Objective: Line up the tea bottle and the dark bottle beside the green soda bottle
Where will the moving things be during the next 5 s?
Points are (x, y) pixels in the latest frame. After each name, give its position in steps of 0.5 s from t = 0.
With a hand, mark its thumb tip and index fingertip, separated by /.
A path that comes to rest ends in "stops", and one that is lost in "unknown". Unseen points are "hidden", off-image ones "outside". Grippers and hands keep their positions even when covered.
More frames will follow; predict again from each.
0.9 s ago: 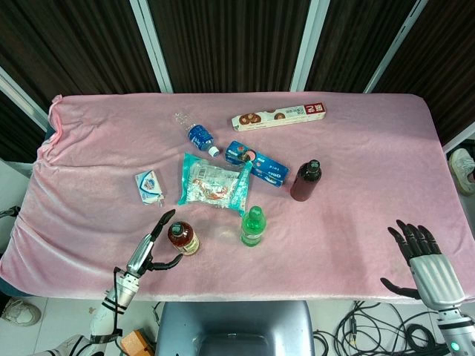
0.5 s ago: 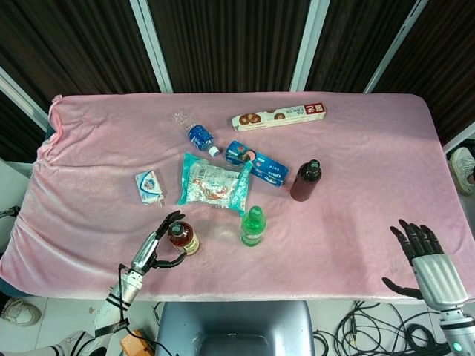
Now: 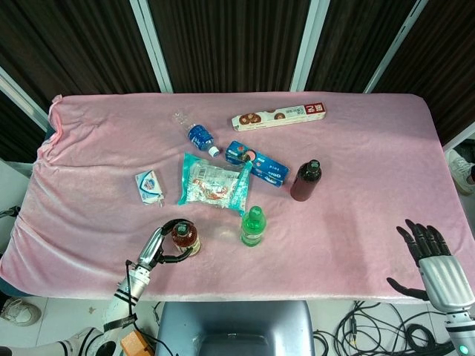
amber tea bottle: (186, 238) (203, 224) (226, 223) (227, 228) (226, 230) stops
left robot hand: (191, 248)/(193, 224) (210, 235)/(209, 208) (233, 234)/(229, 206) (234, 238)/(229, 211) (232, 240)/(229, 213) (232, 242)/(230, 209) (230, 245)/(227, 205) (212, 250)/(209, 204) (73, 257)/(68, 217) (58, 270)/(49, 230) (59, 271)/(51, 231)
right robot hand: (387, 278)/(396, 227) (389, 280)/(399, 228) (391, 283)/(400, 230) (390, 283)/(398, 230) (389, 283)/(397, 230) (388, 283)/(396, 230) (387, 283)/(395, 230) (386, 281)/(394, 228) (369, 249)/(378, 198) (327, 195)/(339, 152) (301, 194)/(312, 156)

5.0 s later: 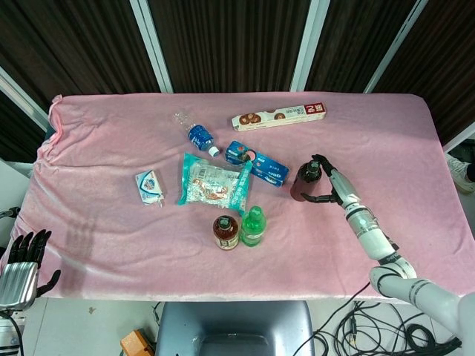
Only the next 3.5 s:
dark bottle: (306, 180) (304, 184) (299, 193) (288, 223) (284, 227) (283, 228) (282, 230) (281, 231)
right robot hand: (301, 194)/(312, 156) (295, 192)/(301, 170) (289, 200)/(297, 177) (280, 229)/(282, 209) (276, 234)/(278, 211) (277, 236)/(276, 206) (287, 239)/(288, 201) (319, 243)/(325, 191)

